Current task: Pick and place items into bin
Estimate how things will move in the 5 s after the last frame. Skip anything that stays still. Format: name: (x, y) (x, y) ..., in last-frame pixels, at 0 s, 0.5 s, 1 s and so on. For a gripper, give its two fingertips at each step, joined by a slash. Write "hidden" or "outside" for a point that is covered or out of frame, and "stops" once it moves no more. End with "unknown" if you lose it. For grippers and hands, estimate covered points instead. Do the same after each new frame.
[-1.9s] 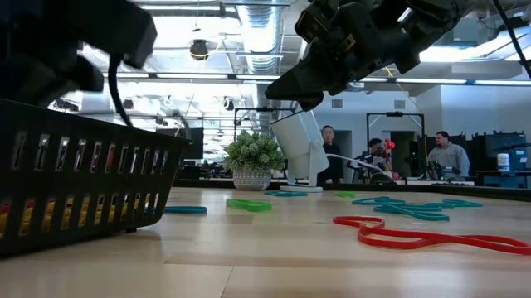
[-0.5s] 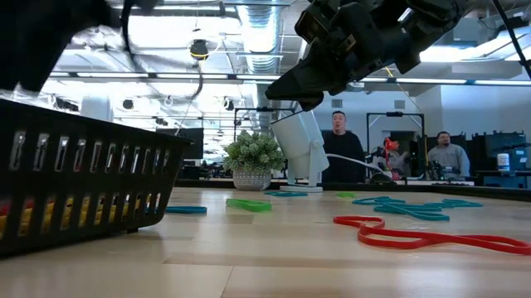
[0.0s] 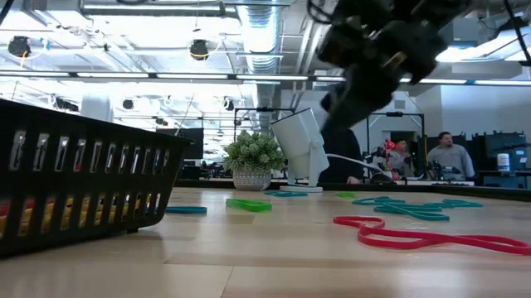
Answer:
robot's left gripper: (155, 0)/outside outside (236, 40)/(237, 33) (275, 11)/outside (273, 18)/(278, 1) (273, 18)/(277, 0) (274, 21)/(279, 4) (274, 21)/(279, 5) (276, 29)/(282, 14) (275, 31)/(281, 14) (268, 36)/(275, 20)
robot's right gripper: (330, 129)/(325, 132) (425, 12)/(416, 18) (458, 59)/(449, 63) (427, 128)/(418, 135) (426, 153)/(415, 159) (424, 201)/(413, 202) (401, 204)/(390, 204) outside outside outside outside

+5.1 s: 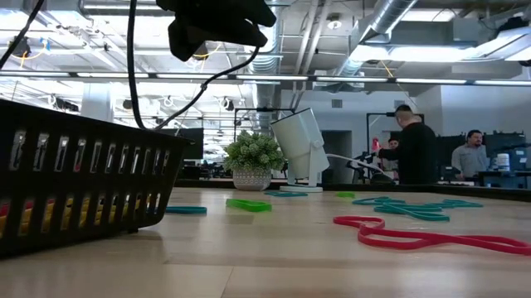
red rubber band: (431, 236) (431, 236) (431, 236) (431, 236) (431, 236) (432, 236) (432, 236) (403, 201) (335, 113) (138, 67) (71, 135)
robot's left gripper: (269, 37)/(275, 21) (271, 44)/(278, 29) (271, 38)/(278, 22) (281, 36)/(290, 19) (353, 89)/(366, 69) (345, 189)/(361, 190) (325, 212)/(339, 219) (328, 224)/(333, 226) (319, 76)/(319, 76) outside (47, 61)/(47, 61)
robot's right gripper: outside outside outside outside (458, 135)/(447, 139) (457, 115)/(446, 121) (457, 115)/(446, 121) (457, 115)/(446, 121) (455, 112)/(444, 118) (454, 110)/(443, 116) (441, 84)/(430, 93)

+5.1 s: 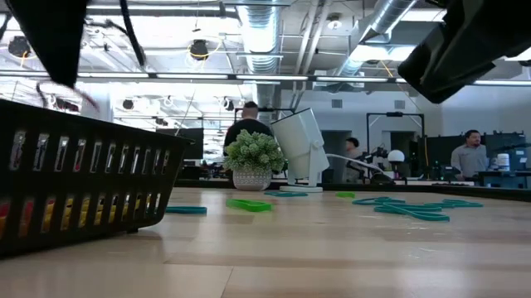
red rubber band: (58, 149) (58, 165) (66, 168) (75, 180) (73, 186) stops
robot's left gripper: (60, 86)/(60, 86) (59, 110)/(59, 110) (87, 114)/(87, 114) (84, 115)/(82, 115) (139, 96)/(134, 91) outside (243, 3)/(249, 5) stops
robot's right gripper: (438, 79)/(427, 88) outside (395, 8)/(386, 19) (400, 30)/(391, 39) (418, 28)/(407, 36) (443, 51)/(431, 60) (456, 129)/(435, 134) (416, 119)/(406, 124) (442, 195)/(434, 195) (461, 192)/(451, 191) (474, 202)/(459, 200)

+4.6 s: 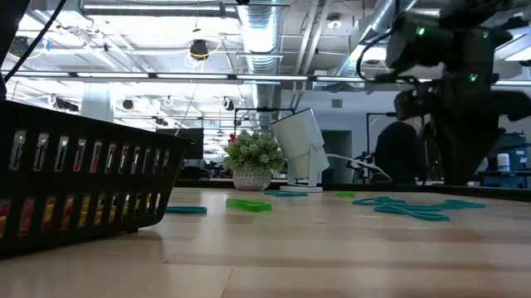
teal rubber band: (456, 204) (451, 203) (446, 202) (409, 154) (318, 71) (259, 50) (262, 41) (265, 33) (270, 30) (275, 28) (280, 25)
robot's left gripper: (242, 4)/(246, 4) (242, 4)/(246, 4) (242, 4)/(246, 4) (242, 1)/(247, 1) outside outside outside (215, 1)/(215, 2) outside outside outside
robot's right gripper: (460, 184)/(451, 184) (474, 210)/(460, 207) (466, 213)/(455, 212) (407, 147)/(407, 147) (314, 6)/(314, 6) (245, 60)/(245, 60) (247, 40)/(247, 40) outside outside outside outside

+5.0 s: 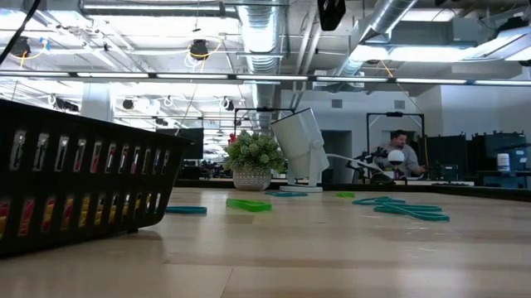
teal rubber band: (280, 25) (189, 34) (97, 44) (31, 56) (70, 81) (40, 157) hidden hidden hidden hidden hidden
robot's left gripper: outside outside outside (44, 67)/(44, 67) (73, 112)/(73, 112) (22, 169)/outside (134, 58)/(132, 55) (194, 12)/(196, 12) (249, 51)/(250, 46) (291, 153)/(295, 154) (282, 174)/(286, 175)
robot's right gripper: outside outside outside outside outside outside outside outside (416, 20)/(412, 28) (408, 40)/(405, 47) (406, 56)/(403, 62)

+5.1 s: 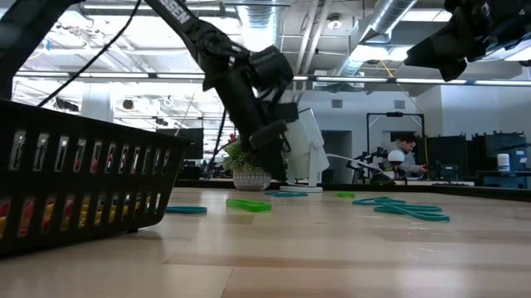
teal rubber band: (285, 194) (285, 194) (275, 162) (202, 94) (96, 80) (75, 157) (90, 199) stops
robot's left gripper: (282, 179)/(286, 180) (284, 195)/(288, 196) (280, 191)/(280, 191) (214, 54)/(214, 54) (101, 25)/(101, 25) (72, 128)/(71, 128) outside (136, 48)/(129, 43) outside outside outside
robot's right gripper: (406, 56)/(403, 62) (400, 55)/(398, 59) (394, 62)/(395, 66) (398, 60)/(397, 65) (399, 58)/(398, 64) (398, 61)/(397, 67) (385, 68)/(385, 74) (376, 65)/(374, 72) (378, 149)/(376, 151) (369, 199)/(372, 199) (371, 198)/(371, 198)

